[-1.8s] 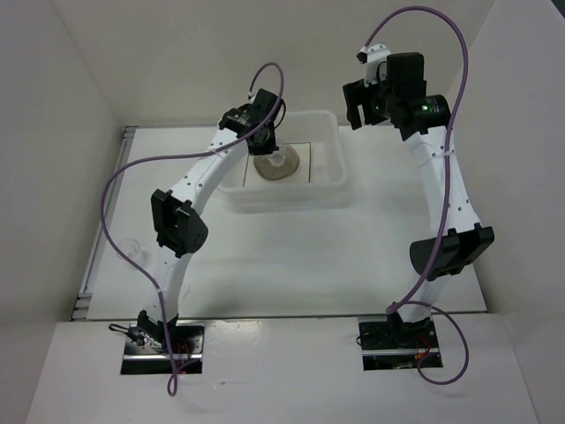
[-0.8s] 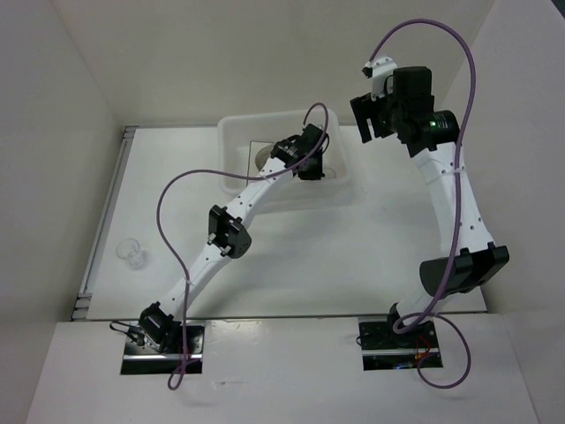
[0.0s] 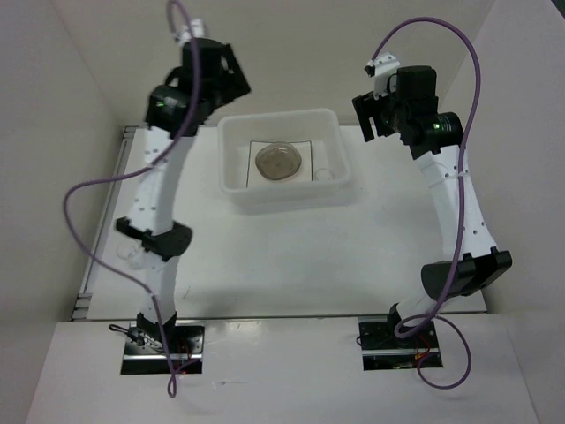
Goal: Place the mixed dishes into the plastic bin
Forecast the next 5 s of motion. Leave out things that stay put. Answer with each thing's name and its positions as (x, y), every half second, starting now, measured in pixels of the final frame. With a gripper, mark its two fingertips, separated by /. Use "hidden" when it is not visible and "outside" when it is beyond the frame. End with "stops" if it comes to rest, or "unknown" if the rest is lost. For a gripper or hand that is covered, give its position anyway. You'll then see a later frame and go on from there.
clear plastic cup: (132, 254) (132, 254) (132, 254) (132, 254) (132, 254) (141, 249) (175, 141) (254, 153) (250, 141) (215, 140) (213, 119)
translucent plastic bin: (284, 159) (284, 159) (284, 159) (284, 159) (284, 159) (284, 159) (284, 159) (284, 159) (284, 159) (284, 159) (282, 177)
white square plate with black rim: (279, 166) (279, 166) (279, 166) (279, 166) (279, 166) (279, 166) (279, 166) (279, 166) (279, 166) (279, 166) (275, 184)
brownish round glass dish: (278, 162) (278, 162) (278, 162) (278, 162) (278, 162) (278, 162) (278, 162) (278, 162) (278, 162) (278, 162) (272, 179)
robot's left gripper: (216, 97)/(245, 84) (140, 238)/(164, 218) (138, 250)/(160, 230) (131, 247)/(152, 229) (136, 247)/(153, 235) (148, 241)/(148, 241) (168, 148)/(168, 148) (281, 153)/(281, 153) (272, 140)/(272, 140) (222, 133)/(222, 133) (221, 115)/(221, 115)
robot's right gripper: (363, 125)/(391, 112) (353, 118)/(379, 105) (348, 115)/(374, 103) (350, 118)/(376, 105) (352, 118)/(378, 105) (353, 121)/(380, 107) (354, 120)/(381, 107) (364, 152)/(390, 139) (346, 165)/(370, 157) (339, 171)/(350, 168) (341, 178)/(345, 177)

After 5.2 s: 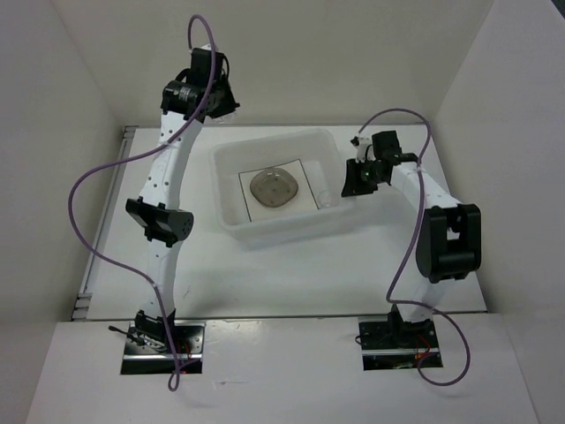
clear plastic cup: (328, 200) (330, 205) (333, 215) (338, 237) stops
clear plastic cup: (223, 114) (232, 122) (245, 130) (281, 144) (319, 182) (326, 203) stops
translucent plastic bin: (283, 186) (285, 191) (287, 200) (291, 220) stops
white square plate with black rim: (278, 192) (279, 197) (281, 206) (284, 226) stops
brownish round glass dish: (274, 187) (275, 191) (276, 200) (280, 218) stops
robot's left gripper: (233, 108)/(233, 108) (237, 117)/(237, 117) (249, 123)/(249, 123) (291, 140)/(291, 140) (335, 182)/(335, 182) (332, 205)/(332, 205) (327, 205)/(339, 206) (241, 124)/(268, 117) (199, 210)/(221, 201) (209, 227)/(228, 218) (210, 221)/(227, 214)
robot's right gripper: (342, 195)/(348, 195) (336, 169)/(350, 167) (336, 185)/(341, 185) (337, 205)/(355, 206) (396, 145)/(416, 155) (394, 156)/(410, 167) (388, 166)/(403, 175) (386, 176)/(400, 183) (375, 191)/(392, 192) (346, 205)/(360, 201) (346, 208)/(358, 205)

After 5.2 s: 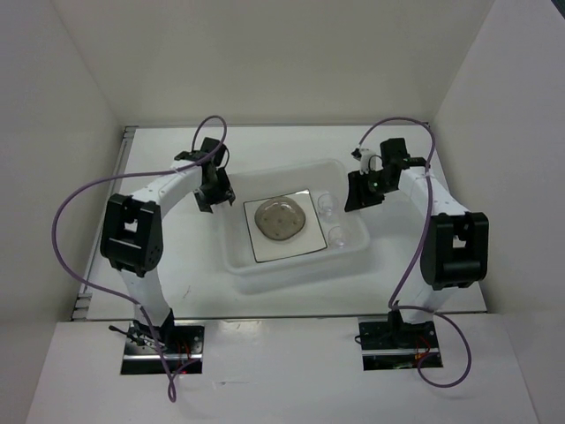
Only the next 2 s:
clear plastic cup: (338, 237) (335, 228) (334, 222) stops
clear plastic cup: (328, 205) (329, 197) (329, 192) stops
translucent plastic bin: (292, 220) (292, 208) (291, 200) stops
white square plate with black rim: (284, 226) (285, 214) (285, 206) stops
brownish round glass dish: (280, 218) (282, 207) (282, 200) stops
robot's left gripper: (212, 211)/(230, 204) (216, 189)/(233, 183) (219, 176)/(236, 171) (199, 143)/(222, 131) (170, 174)/(200, 162)
robot's right gripper: (347, 210)/(356, 208) (346, 201)/(352, 200) (346, 197)/(354, 196) (351, 166)/(375, 158) (366, 186)/(394, 181)

